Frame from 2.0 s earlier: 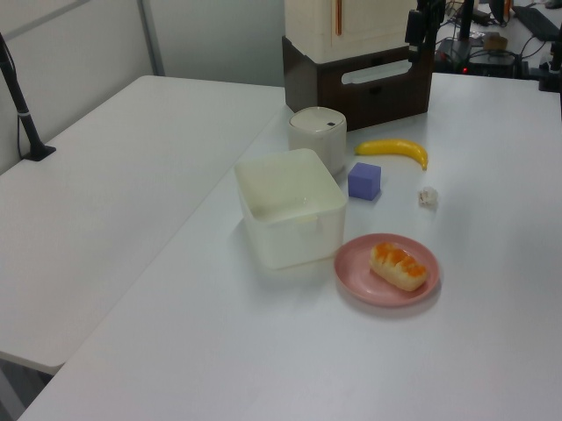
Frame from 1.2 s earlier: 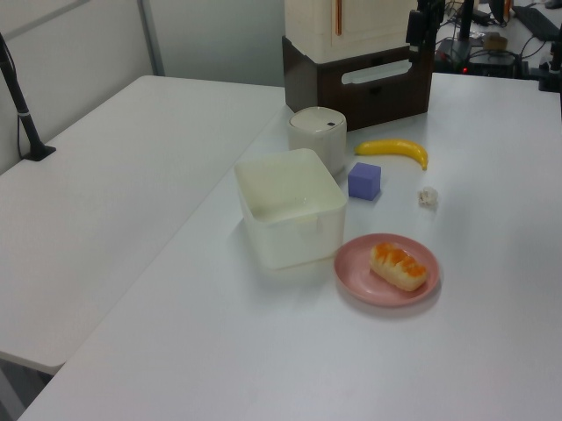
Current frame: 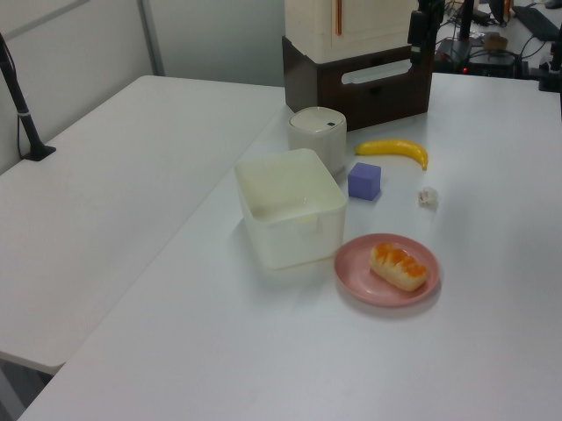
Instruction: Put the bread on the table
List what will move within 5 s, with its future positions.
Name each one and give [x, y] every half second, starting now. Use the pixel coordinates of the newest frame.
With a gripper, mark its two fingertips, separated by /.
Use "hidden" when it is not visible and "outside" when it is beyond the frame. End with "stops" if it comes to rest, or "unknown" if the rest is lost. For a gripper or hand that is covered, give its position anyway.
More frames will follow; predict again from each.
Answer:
gripper: [430, 48]/[417, 63] [425, 58]/[415, 74] [405, 92]/[392, 112] [417, 130]/[409, 159] [425, 148]/[416, 178] [428, 185]/[415, 217] [425, 219]/[406, 250] [419, 221]/[398, 251] [409, 235]/[385, 264] [410, 250]/[388, 278] [399, 265]/[396, 270]

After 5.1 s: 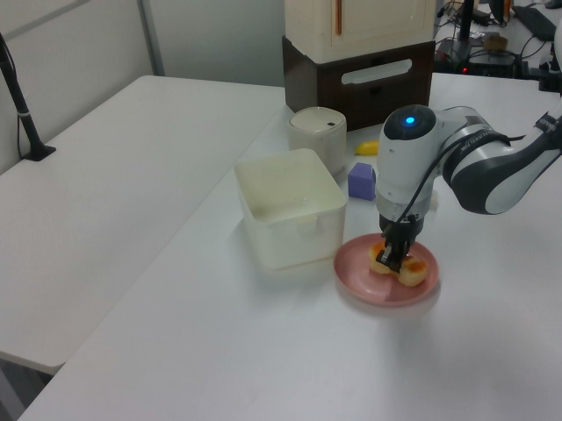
bread loaf with orange top: [398, 264] [408, 239] [417, 212] [426, 206] [442, 217] [453, 222] [458, 225] stops
gripper: [399, 264]/[396, 269] [414, 240]/[413, 244] [416, 205]/[417, 209] [428, 205]/[429, 208] [441, 210]/[443, 216] [437, 190]/[449, 221] [421, 166]/[430, 199] [415, 129]/[419, 158] [415, 86]/[409, 106] [414, 53]/[399, 68] [409, 40]/[389, 53]

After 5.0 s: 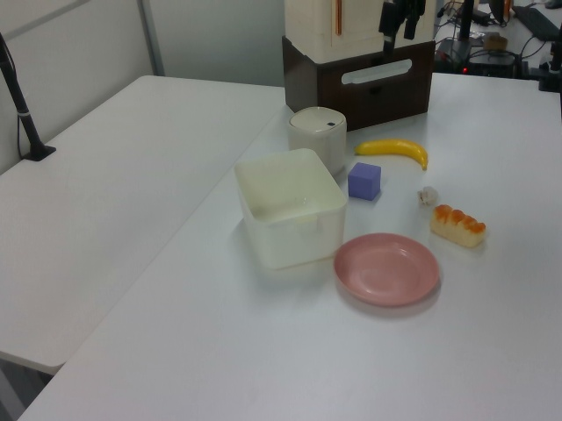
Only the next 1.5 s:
gripper: [408, 39]/[388, 52] [425, 41]/[403, 54] [430, 54]/[410, 68] [430, 53]/[410, 67]

